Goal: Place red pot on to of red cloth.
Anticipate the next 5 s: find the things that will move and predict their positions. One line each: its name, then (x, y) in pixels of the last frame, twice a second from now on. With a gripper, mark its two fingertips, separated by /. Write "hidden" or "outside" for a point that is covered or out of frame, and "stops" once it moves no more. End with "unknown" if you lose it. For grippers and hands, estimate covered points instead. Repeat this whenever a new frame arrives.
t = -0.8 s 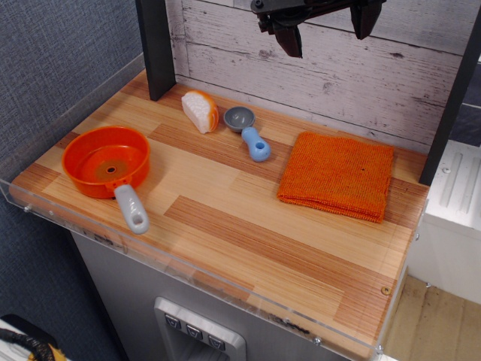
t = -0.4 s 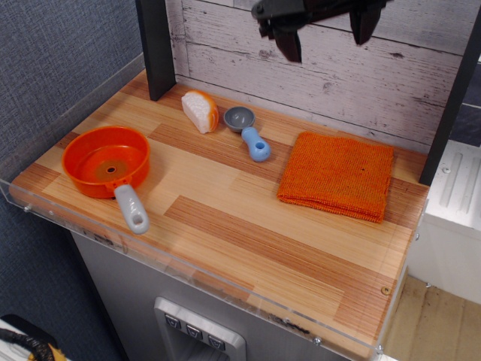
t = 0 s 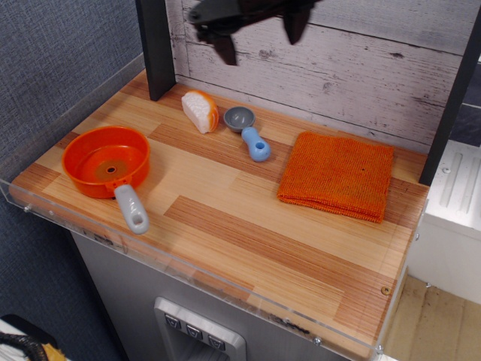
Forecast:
red pot with grey handle: (110, 170) (110, 170) (110, 170) (110, 170) (110, 170) (110, 170) (110, 170) (110, 172) (111, 179) (127, 154) (176, 122)
black robot gripper: (232, 65)/(293, 44) (143, 83)/(204, 62) (87, 150)/(145, 127) (63, 165)/(119, 142) (63, 157)/(116, 136) (94, 152)/(144, 135) (118, 159)/(155, 149) (134, 166)/(156, 162) (138, 167)/(152, 165) (152, 134)/(163, 133) (200, 102)/(211, 101)

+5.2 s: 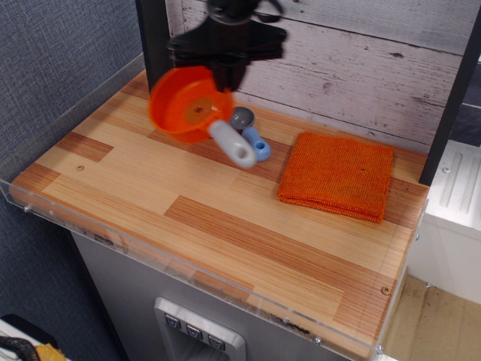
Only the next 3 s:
red pot with grey handle: (198, 111) (261, 132) (282, 156) (303, 181) (308, 187) (308, 189) (309, 191)
black robot gripper: (222, 92)/(233, 91) (288, 114)/(300, 114) (310, 141)/(323, 142) (332, 168)/(346, 170) (330, 148)/(358, 150) (321, 116)/(367, 119) (312, 85)/(375, 88)

